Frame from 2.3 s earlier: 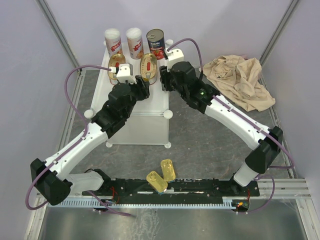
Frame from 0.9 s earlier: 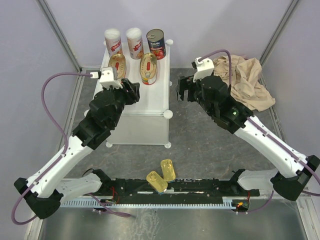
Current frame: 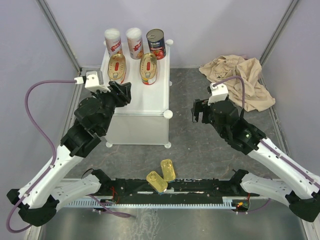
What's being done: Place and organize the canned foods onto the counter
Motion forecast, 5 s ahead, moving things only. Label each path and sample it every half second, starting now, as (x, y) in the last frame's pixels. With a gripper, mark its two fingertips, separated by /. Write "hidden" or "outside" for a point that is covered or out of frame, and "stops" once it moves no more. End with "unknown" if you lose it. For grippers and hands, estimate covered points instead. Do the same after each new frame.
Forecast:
robot's right gripper: (192, 108)/(210, 105) (192, 126)/(209, 122) (191, 138)/(206, 133) (182, 153)/(196, 145) (173, 160)/(188, 152) (163, 163)/(178, 156) (161, 165)/(176, 158) (159, 167)/(175, 160) (160, 168)/(175, 162) (161, 168)/(175, 163) (164, 168)/(174, 164)

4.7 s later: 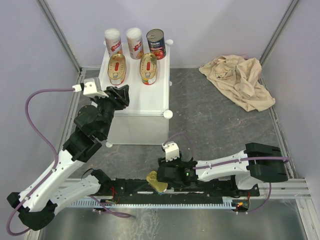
rectangular blue can with gold lid: hidden hidden hidden hidden hidden hidden (183, 103) (173, 100) (159, 99) (155, 99) (154, 98)
robot's left gripper: (117, 87)/(127, 85) (117, 86)/(127, 85) (118, 86)/(129, 84) (119, 86)/(129, 84) (121, 86)/(132, 84) stops
robot's right gripper: (163, 168)/(174, 164) (170, 167)/(180, 163) (174, 164)/(184, 160) (184, 156)/(195, 153) (196, 141)/(207, 140) (194, 115)/(207, 114) (180, 97)/(193, 93) (163, 96)/(175, 91) (151, 96)/(163, 91) (146, 95)/(158, 91) (141, 95)/(159, 89)

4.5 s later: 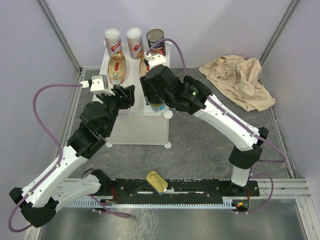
rectangular blue can with gold lid: (154, 98) (154, 98) (154, 98) (154, 98) (154, 98) (154, 98) (152, 97) (151, 97) (146, 97) (139, 97) (136, 96)
robot's left gripper: (123, 86)/(133, 85) (123, 86)/(134, 85) (123, 86)/(134, 85) (124, 87)/(134, 86) (125, 89)/(135, 88) (124, 89)/(135, 88) (123, 90)/(133, 90) (128, 92)/(138, 92) (126, 91)/(136, 91) (126, 93)/(136, 93) (125, 95)/(135, 95)
robot's right gripper: (146, 95)/(158, 91) (141, 95)/(159, 89) (146, 95)/(163, 89) (162, 95)/(174, 92) (171, 91)/(176, 90) (164, 93)/(168, 92) (159, 95)/(163, 94) (158, 95)/(161, 94) (153, 97)/(157, 96) (146, 100)/(149, 99) (144, 98)/(148, 97)

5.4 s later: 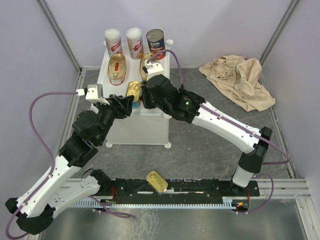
rectangular blue can with gold lid: (134, 95) (130, 94) (126, 93) (125, 92) (125, 92) (125, 92) (122, 92) (121, 91) (119, 91) stops
robot's left gripper: (122, 96)/(133, 95) (115, 97)/(126, 95) (112, 97)/(124, 95) (112, 97)/(124, 95) (115, 97)/(127, 95) (115, 97)/(127, 95) (112, 97)/(124, 95) stops
robot's right gripper: (142, 98)/(145, 97) (138, 97)/(141, 96) (134, 96)/(137, 96) (134, 95)/(138, 94) (139, 91)/(142, 90) (136, 91)/(139, 90) (131, 92)/(135, 91) (129, 94)/(133, 93) (128, 95)/(131, 94) stops

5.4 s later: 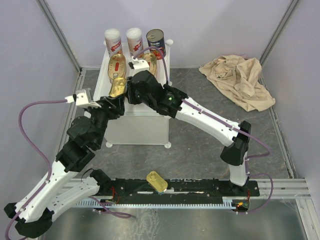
robot's left gripper: (112, 96)/(124, 94) (111, 96)/(123, 93) (111, 95)/(123, 93) (108, 95)/(120, 92) (101, 95)/(113, 92) (99, 94)/(112, 91) (100, 92)/(113, 89) (108, 87)/(122, 85) (112, 87)/(125, 85) (111, 87)/(124, 85) (109, 86)/(123, 84)
robot's right gripper: (126, 95)/(129, 94) (128, 93)/(131, 92) (131, 89)/(134, 89) (128, 90)/(132, 89) (124, 92)/(127, 91) (122, 93)/(126, 93) (122, 95)/(126, 94) (141, 110)/(154, 104) (157, 137)/(171, 125) (156, 166)/(167, 153) (152, 178)/(163, 165)

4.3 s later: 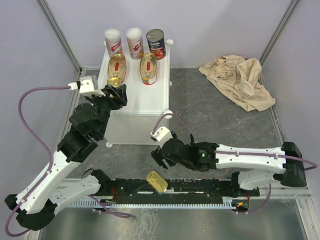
rectangular blue can with gold lid: (157, 182) (157, 182) (157, 182) (157, 182) (157, 182) hidden hidden (158, 164) (158, 155) (160, 141) (154, 113)
robot's left gripper: (111, 87)/(125, 85) (110, 86)/(123, 84) (108, 86)/(122, 84) (107, 86)/(120, 84) (106, 86)/(120, 84) (106, 86)/(120, 84) (105, 86)/(119, 83) (106, 86)/(120, 84) (103, 86)/(117, 83) (106, 84)/(120, 82) (107, 84)/(120, 81)
robot's right gripper: (158, 161)/(169, 148) (152, 176)/(164, 163) (151, 183)/(162, 169) (150, 186)/(161, 172) (154, 186)/(162, 176) (156, 184)/(163, 176) (158, 181)/(166, 172) (156, 173)/(164, 163) (155, 163)/(163, 153) (155, 146)/(165, 136) (148, 115)/(160, 107)

